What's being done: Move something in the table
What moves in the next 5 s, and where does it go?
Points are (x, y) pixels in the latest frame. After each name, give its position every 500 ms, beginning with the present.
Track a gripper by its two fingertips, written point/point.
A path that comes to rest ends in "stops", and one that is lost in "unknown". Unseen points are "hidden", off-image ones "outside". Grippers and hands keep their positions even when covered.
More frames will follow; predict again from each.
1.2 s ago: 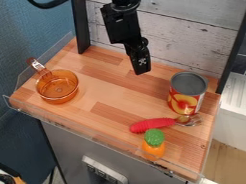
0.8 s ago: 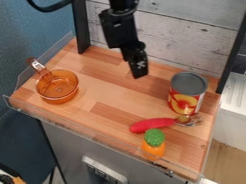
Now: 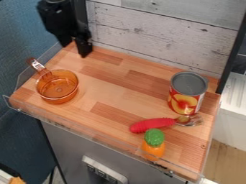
transparent orange saucepan: (55, 84) (55, 84) (55, 84) (55, 84) (55, 84) (56, 74) (60, 68) (72, 69) (85, 71) (100, 72) (121, 76)
black robot gripper: (85, 56)/(65, 46) (63, 66)/(40, 60) (47, 79)/(21, 74) (43, 88)/(24, 85) (41, 90)/(34, 90) (41, 79)/(37, 78) (48, 68)/(45, 65) (65, 67)/(64, 64) (83, 66)/(83, 62) (102, 65)/(103, 62) (126, 70)/(127, 66)

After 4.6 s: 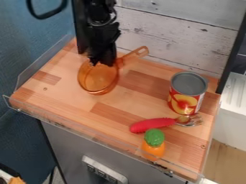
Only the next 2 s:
transparent orange saucepan: (104, 73) (126, 77) (141, 78) (147, 82) (151, 84)
black robot gripper: (108, 66)/(109, 62) (130, 71)/(132, 67) (146, 74)/(147, 70) (151, 78)/(154, 72) (154, 80)/(159, 73)

